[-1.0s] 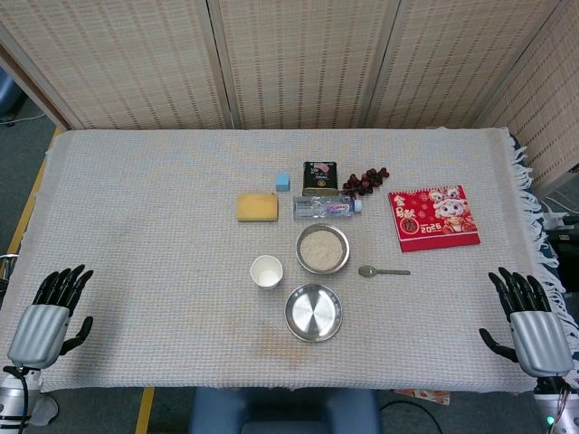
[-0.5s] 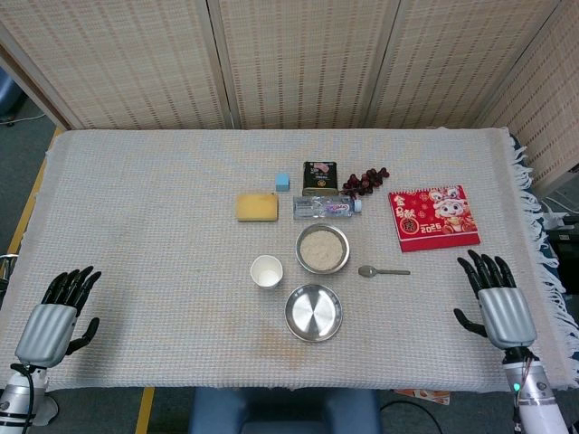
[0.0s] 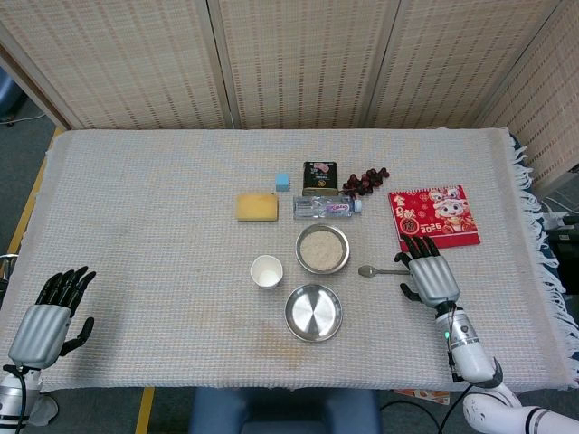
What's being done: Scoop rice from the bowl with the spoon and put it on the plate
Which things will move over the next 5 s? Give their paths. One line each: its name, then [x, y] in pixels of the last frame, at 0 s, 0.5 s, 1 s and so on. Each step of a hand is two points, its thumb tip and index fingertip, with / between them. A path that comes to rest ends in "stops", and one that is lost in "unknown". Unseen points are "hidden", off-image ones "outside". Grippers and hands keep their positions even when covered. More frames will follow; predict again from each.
metal spoon: [384, 271] [384, 271] [384, 272] [384, 274] [383, 273] [381, 271] [382, 269] [382, 259] [365, 240] [339, 243] [337, 247]
right robot hand: [402, 284]/[395, 259] [388, 278]/[385, 265] [384, 277]/[381, 268] [382, 277]/[381, 270] [381, 276]/[380, 270] [380, 275]/[379, 269] [381, 274]/[380, 267] [383, 263]/[381, 255] [366, 244]/[358, 228] [337, 247]/[329, 231] [334, 251]/[326, 236]

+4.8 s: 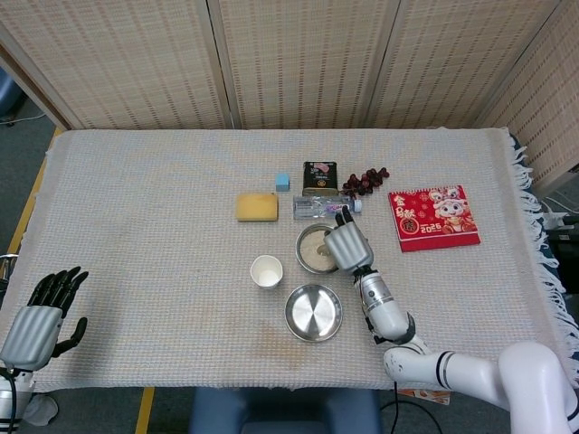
metal spoon: [337, 246] [336, 249] [334, 251] [343, 251] [320, 250] [285, 261] [284, 264] [284, 265] [295, 272] [314, 291] [317, 309]
right robot hand: [335, 250]/[327, 234] [333, 253]/[324, 239] [334, 256]/[333, 249] [342, 255]/[342, 248] [321, 254]/[320, 247] [287, 265]/[285, 258] [277, 270]/[271, 263] [271, 273]/[263, 267] [288, 278]/[280, 268] [315, 295]/[308, 281] [320, 314]/[308, 295]

